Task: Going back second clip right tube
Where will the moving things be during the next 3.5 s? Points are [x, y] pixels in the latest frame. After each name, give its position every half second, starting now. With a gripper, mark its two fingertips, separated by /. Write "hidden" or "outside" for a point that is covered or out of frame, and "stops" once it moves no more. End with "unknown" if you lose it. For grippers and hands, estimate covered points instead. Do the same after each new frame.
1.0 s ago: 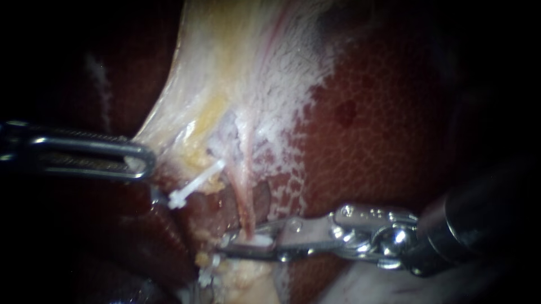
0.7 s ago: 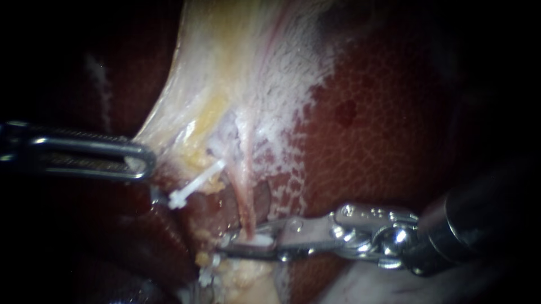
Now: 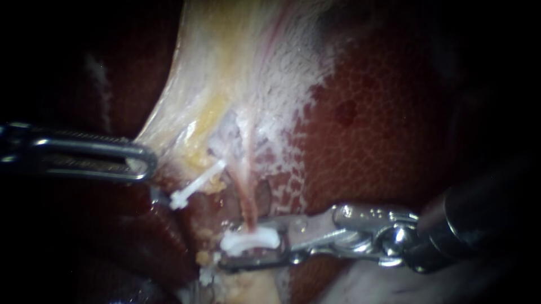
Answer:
white surgical clip: [251, 242] [252, 238] [254, 240] [254, 238] [258, 235] [262, 233] [267, 231] [267, 231]
pale yellowish gallbladder: [218, 89] [218, 89] [218, 89] [217, 87] [220, 83] [232, 83] [247, 82] [249, 82]
white surgical clip: [196, 186] [196, 185] [196, 184] [195, 181] [202, 174] [234, 175] [263, 169] [265, 168]
left gripper: [157, 165]/[152, 155] [156, 165]/[151, 155] [156, 165]/[151, 155] [156, 161]/[151, 151] [161, 152]/[156, 142] [199, 159]/[194, 149] [228, 159]/[223, 149] [232, 158]/[227, 149]
right gripper: [231, 228]/[218, 264] [245, 200]/[225, 254] [276, 193]/[271, 248] [312, 167]/[310, 229] [323, 167]/[321, 230] [327, 167]/[324, 231] stops

